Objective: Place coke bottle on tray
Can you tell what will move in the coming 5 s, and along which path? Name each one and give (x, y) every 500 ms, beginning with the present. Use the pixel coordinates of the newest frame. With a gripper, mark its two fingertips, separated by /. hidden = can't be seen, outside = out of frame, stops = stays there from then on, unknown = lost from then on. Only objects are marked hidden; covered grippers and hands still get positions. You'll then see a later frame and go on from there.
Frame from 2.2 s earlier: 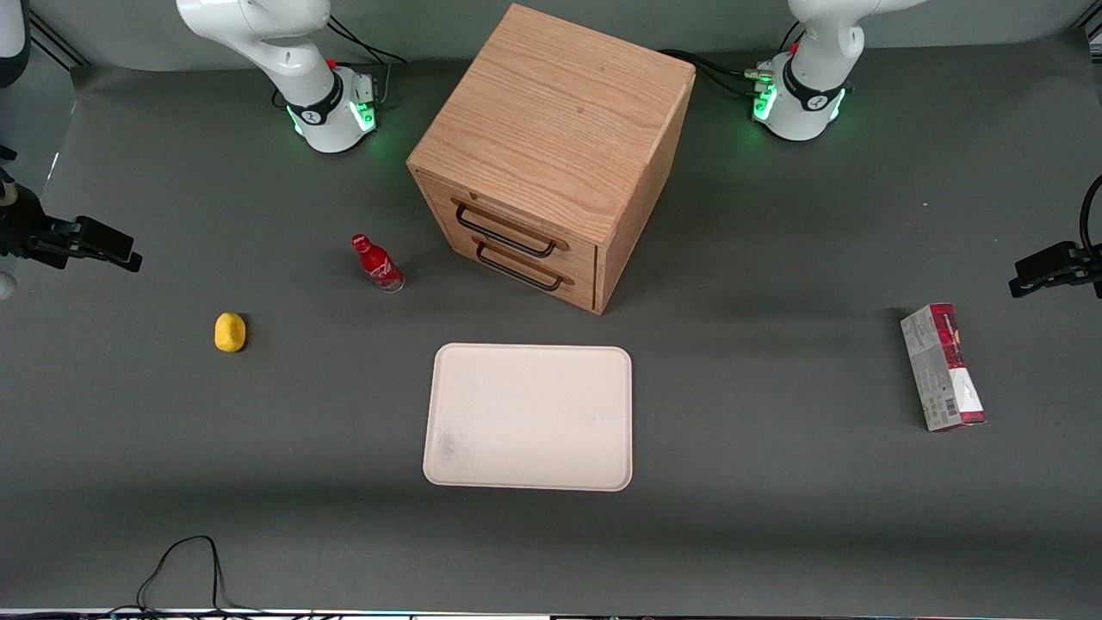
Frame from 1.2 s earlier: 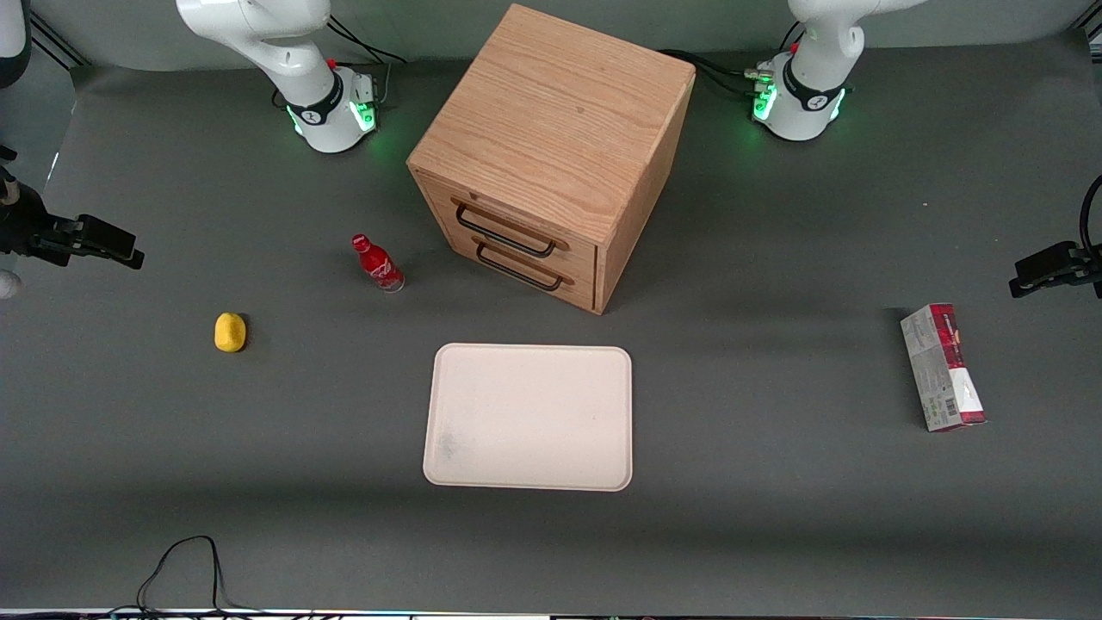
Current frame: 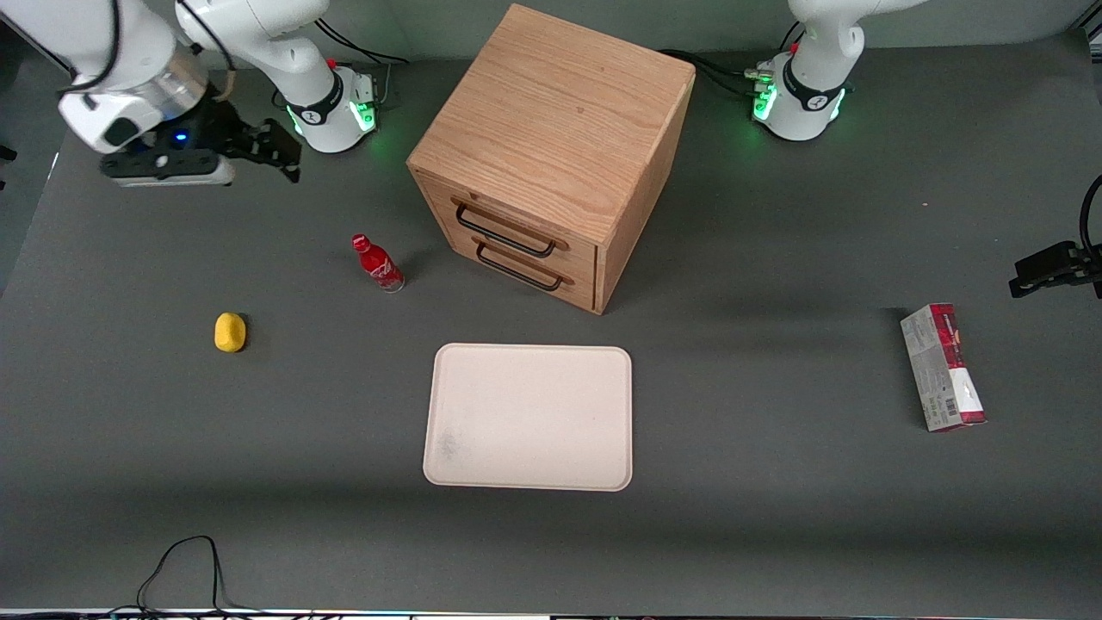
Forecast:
red coke bottle: (379, 263) (379, 263) (379, 263) (379, 263) (379, 263) (379, 263) (379, 263) (378, 263) (371, 260) (328, 233) (302, 225)
gripper: (232, 181)/(294, 178) (261, 164)/(319, 159) (289, 202)/(343, 197) (316, 231)/(366, 228) (329, 245)/(377, 242) (344, 248)/(390, 245) (340, 249)/(386, 247) (357, 250)/(372, 249) (351, 245)/(367, 245) (301, 218)/(320, 217) (259, 186)/(281, 186)

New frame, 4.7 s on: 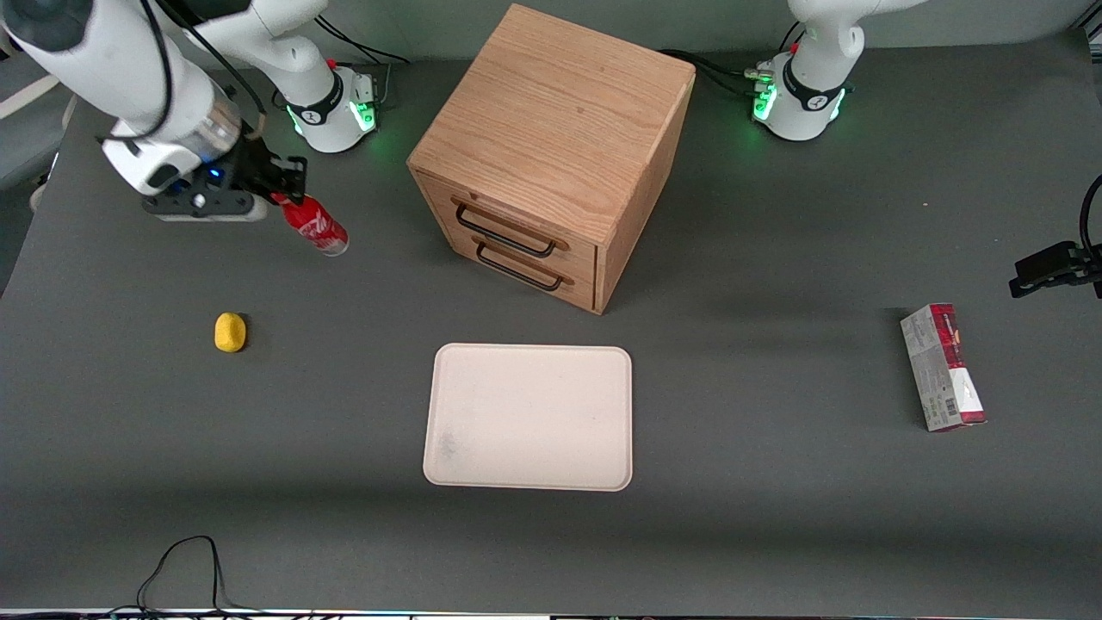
red coke bottle: (312, 222) (299, 227) (341, 291) (383, 355) (424, 412) (439, 426) (449, 436) stops
gripper: (281, 200)/(301, 200) (262, 204)/(284, 203) (338, 324)/(360, 323) (366, 363)/(388, 362) (398, 397)/(418, 397) (422, 422)/(440, 421) (423, 429)/(453, 428) (396, 408)/(452, 406) (325, 314)/(392, 311) (238, 250)/(307, 249) (137, 236)/(199, 234)

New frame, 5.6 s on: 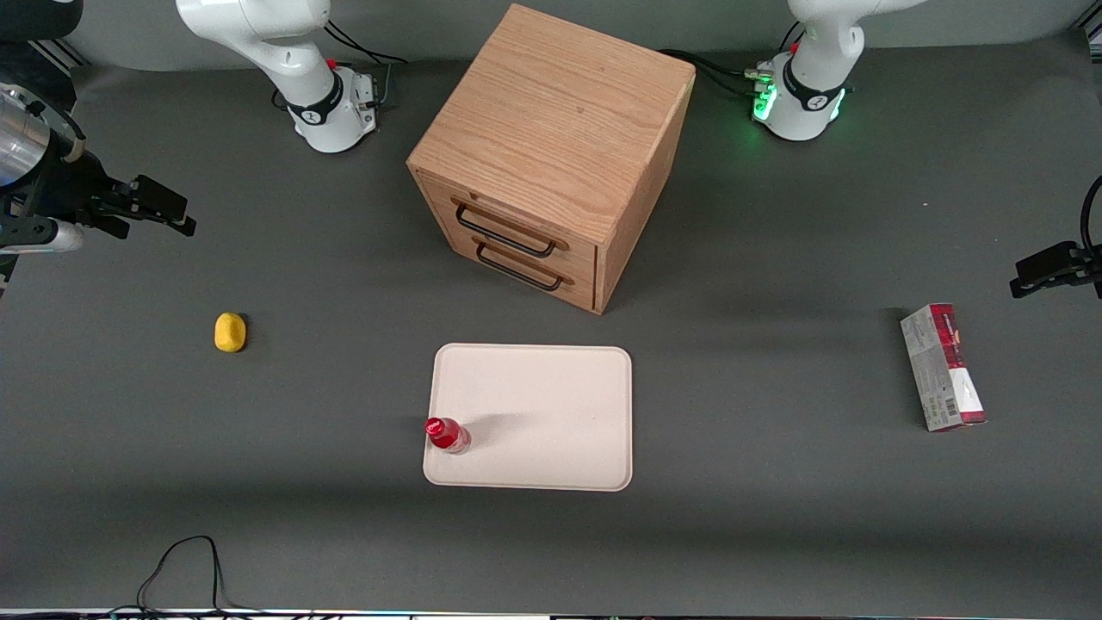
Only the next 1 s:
gripper: (130, 233)/(191, 230) (106, 238)/(171, 236) (105, 237)/(170, 235)

